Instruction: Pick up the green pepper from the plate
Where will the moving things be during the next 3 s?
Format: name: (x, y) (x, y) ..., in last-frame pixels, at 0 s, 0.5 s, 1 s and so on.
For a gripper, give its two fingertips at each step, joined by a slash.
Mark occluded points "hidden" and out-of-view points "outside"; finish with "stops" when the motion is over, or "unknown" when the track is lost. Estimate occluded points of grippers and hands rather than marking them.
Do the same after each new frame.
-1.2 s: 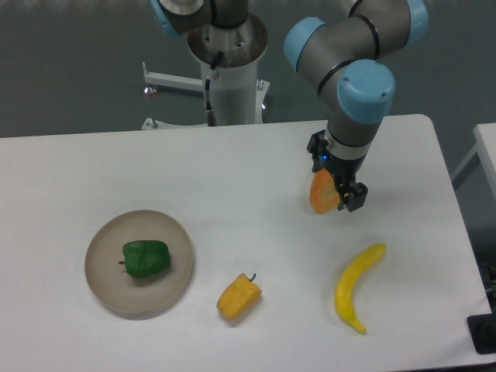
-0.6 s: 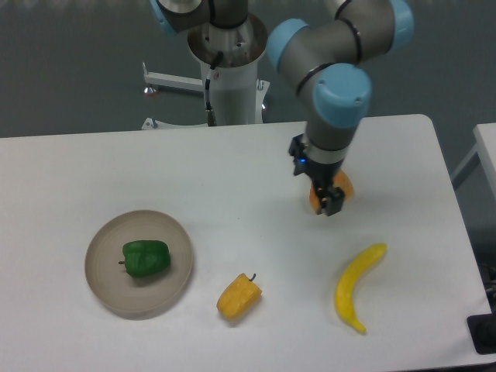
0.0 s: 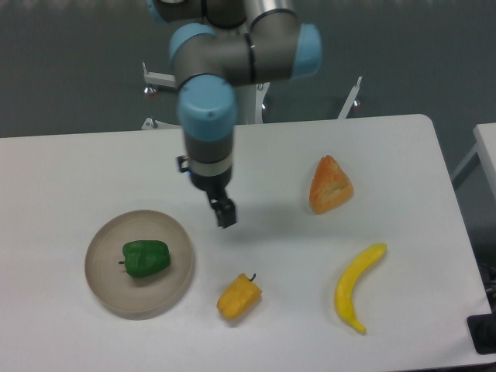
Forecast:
green pepper: (146, 258) (146, 258) (147, 257) (154, 253) (176, 244) (250, 218) (325, 191)
gripper: (223, 221)/(203, 185) (162, 258)/(145, 224) (154, 272)/(138, 237) (155, 276)/(141, 246) (175, 256)/(168, 246) (271, 218)/(263, 211) (332, 199)/(324, 190)

